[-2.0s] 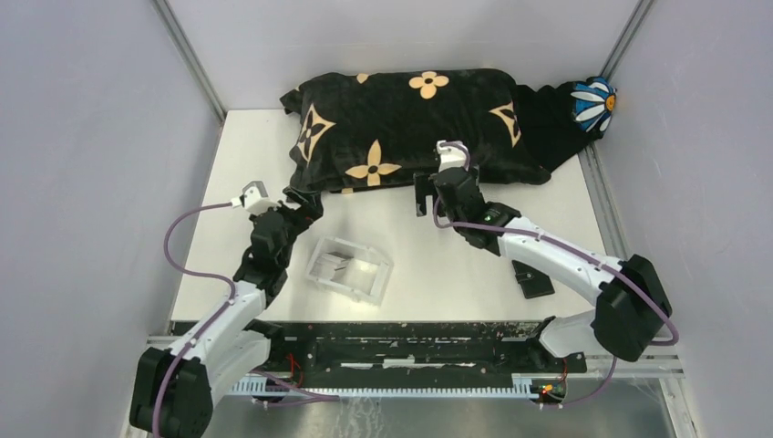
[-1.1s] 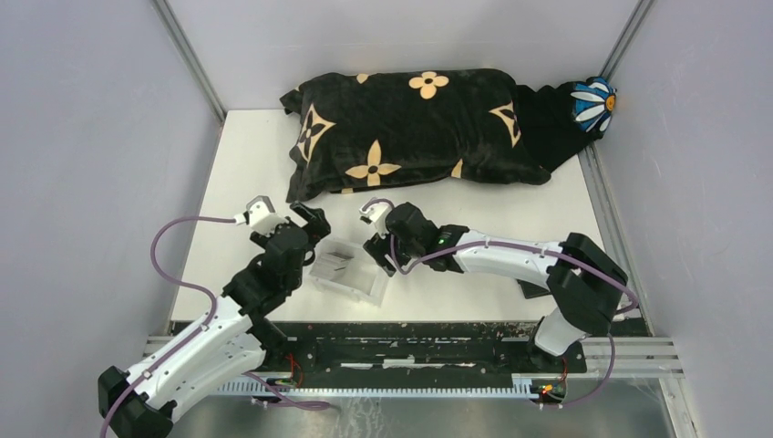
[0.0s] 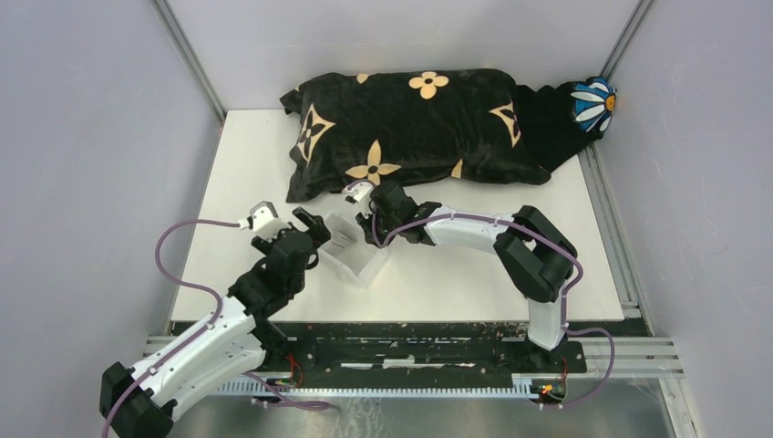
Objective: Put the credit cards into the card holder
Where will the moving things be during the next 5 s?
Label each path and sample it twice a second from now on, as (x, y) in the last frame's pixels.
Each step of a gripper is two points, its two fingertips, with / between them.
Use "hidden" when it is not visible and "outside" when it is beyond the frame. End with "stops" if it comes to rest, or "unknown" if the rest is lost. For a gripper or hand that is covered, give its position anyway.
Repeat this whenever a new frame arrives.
clear plastic box: (353, 249) (357, 230) (360, 225) (359, 226) (360, 225) stops
stack of grey credit cards: (343, 240) (350, 216) (353, 212) stops
robot's left gripper: (291, 235)/(317, 217) (302, 234)/(327, 216) (315, 234)/(326, 227) (315, 235)/(321, 231) (317, 236)/(317, 236) (319, 236)/(319, 236) (320, 229)/(320, 229) (319, 224)/(319, 224) (310, 219)/(311, 218) (343, 226)/(359, 220) (384, 238)/(400, 237)
robot's right gripper: (368, 238)/(371, 235) (379, 224)/(382, 221) (382, 222)/(392, 216) (375, 216)/(380, 211) (370, 215)/(370, 215) (372, 218)/(372, 218) (367, 220)/(367, 220) (366, 215)/(366, 215) (377, 229)/(384, 224) (451, 229)/(475, 227) (501, 233)/(530, 242)

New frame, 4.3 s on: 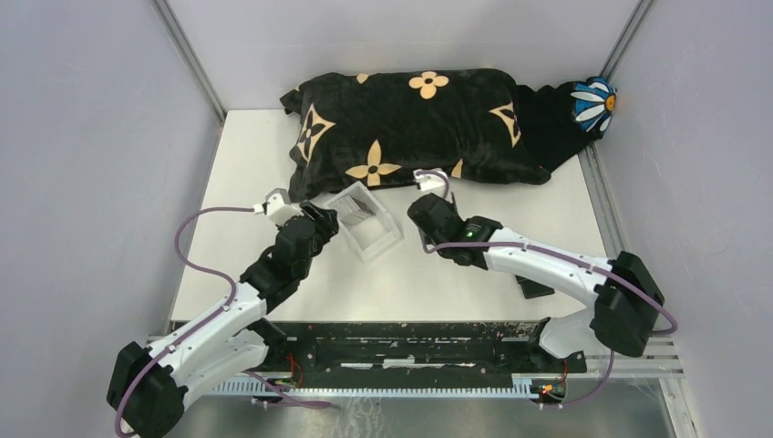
black card holder: (533, 277) (533, 277) (533, 277) (533, 277) (535, 279) (537, 281) (534, 279) (482, 247) (438, 266) stops
robot's left gripper: (320, 220)/(333, 211) (377, 236)/(394, 235) (389, 242)/(404, 243) (390, 242)/(405, 243) (390, 242)/(406, 243) (389, 244)/(404, 245) (388, 243)/(403, 244) (381, 238)/(398, 238) (352, 231)/(371, 228) (350, 231)/(370, 228) (373, 236)/(392, 237)
robot's right gripper: (427, 225)/(444, 220) (487, 234)/(518, 239) (513, 237)/(537, 251) (511, 247)/(528, 262) (520, 260)/(531, 273) (524, 266)/(527, 269) (518, 264)/(518, 264) (469, 237)/(469, 237) (435, 273)/(435, 273) (412, 295)/(422, 283) (422, 284)/(437, 273)

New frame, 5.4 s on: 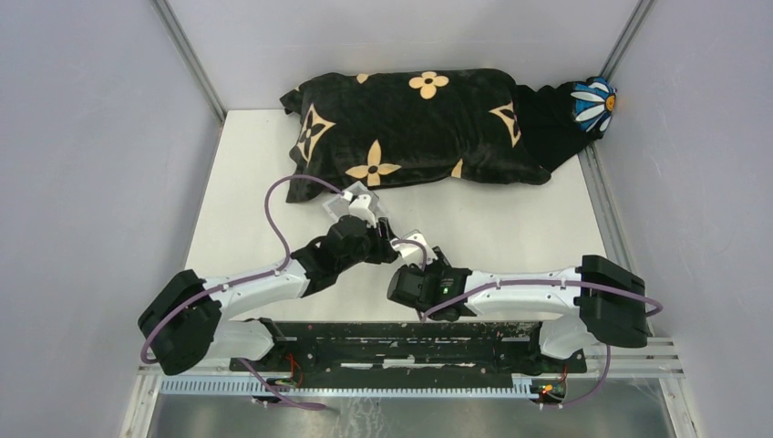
black card holder: (434, 267) (432, 266) (430, 265) hidden hidden hidden (441, 266) (446, 267) (454, 268) (451, 273) (431, 274)
robot's left gripper: (390, 243)/(404, 244) (402, 256)/(411, 258) (403, 263)/(409, 264) (405, 269)/(411, 270) (409, 266)/(414, 267) (411, 263)/(414, 264) (416, 262)/(418, 262) (422, 263)/(423, 263) (426, 266)/(426, 266) (422, 271)/(422, 271) (398, 264)/(399, 264)
robot's right gripper: (429, 277)/(445, 268) (427, 276)/(442, 267) (426, 276)/(441, 267) (425, 276)/(440, 267) (428, 274)/(438, 269) (431, 272)/(438, 269) (437, 271)/(442, 269) (444, 274)/(447, 273) (450, 276)/(452, 275) (456, 284)/(458, 284) (437, 286)/(438, 285)

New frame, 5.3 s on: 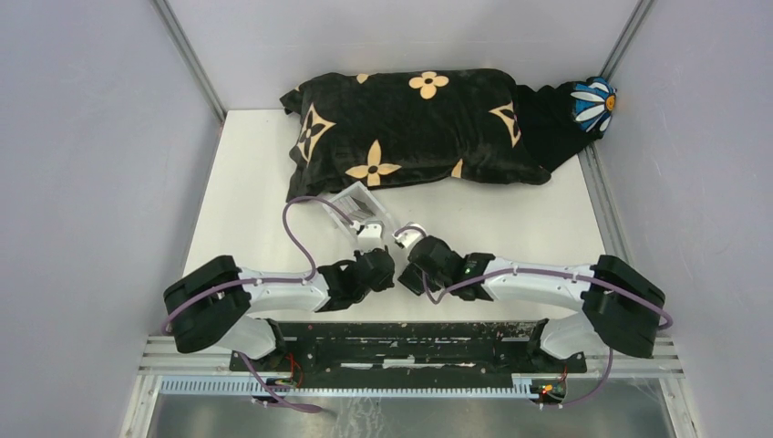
black card holder: (418, 275) (415, 269) (412, 264) (413, 264) (413, 265) (413, 265) (413, 265) (413, 265) (417, 264) (427, 263) (434, 263)
robot's left gripper: (388, 269)/(391, 269) (383, 259)/(389, 259) (388, 262)/(394, 262) (395, 269)/(397, 269) (400, 275)/(401, 275) (400, 275)/(401, 275) (400, 275)/(401, 275) (400, 277)/(400, 277) (398, 277)/(400, 277) (408, 261)/(414, 262) (410, 264)/(418, 265)
robot's right gripper: (427, 272)/(427, 271) (415, 260)/(416, 259) (416, 262)/(426, 250) (412, 268)/(424, 257) (416, 262)/(428, 252) (412, 263)/(424, 253) (413, 262)/(424, 254) (416, 258)/(420, 255) (419, 257)/(421, 255) (428, 257)/(428, 257) (433, 258)/(437, 256)

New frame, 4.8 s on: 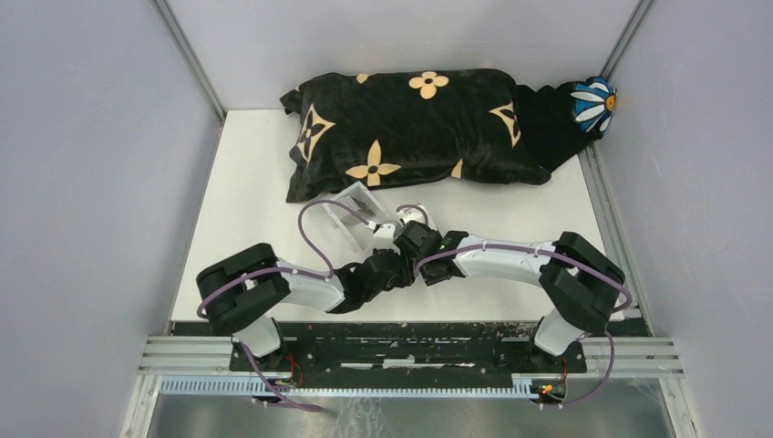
robot's left gripper: (411, 265)/(418, 265) (409, 260)/(421, 261) (413, 259)/(419, 259) (414, 260)/(418, 260) (414, 260)/(417, 260) (415, 260)/(418, 260) (418, 258)/(421, 258) (420, 258)/(422, 258) (420, 257)/(422, 257) (398, 255)/(408, 255) (381, 233)/(394, 232)
robot's right gripper: (435, 258)/(437, 257) (434, 257)/(443, 252) (430, 258)/(442, 252) (427, 260)/(440, 254) (429, 259)/(436, 256) (434, 256)/(437, 255) (439, 254)/(441, 254) (443, 253)/(444, 253) (454, 249)/(454, 249) (463, 248)/(463, 248) (472, 243)/(476, 242)

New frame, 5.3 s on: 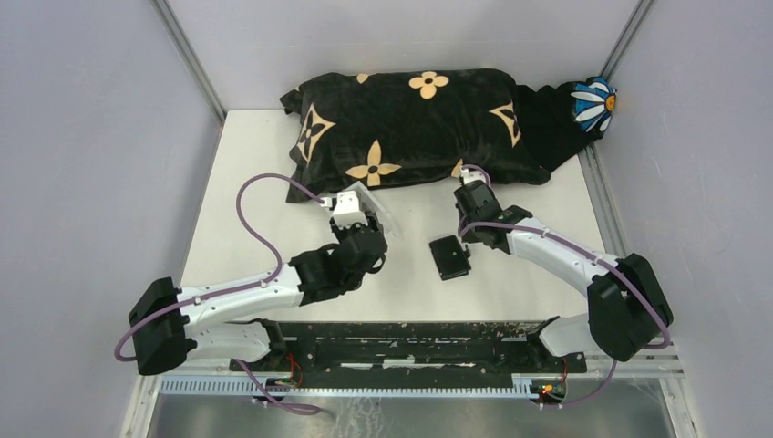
robot's left gripper: (361, 227)/(379, 225) (331, 218)/(363, 205) (310, 220)/(339, 202) (303, 226)/(326, 208) (312, 231)/(322, 221) (319, 235)/(323, 231) (328, 233)/(329, 231) stops
robot's right gripper: (467, 232)/(475, 230) (430, 187)/(457, 181) (377, 170)/(400, 160) (353, 194)/(372, 183) (350, 200)/(365, 191) (348, 204)/(359, 198) (348, 204)/(354, 201) stops

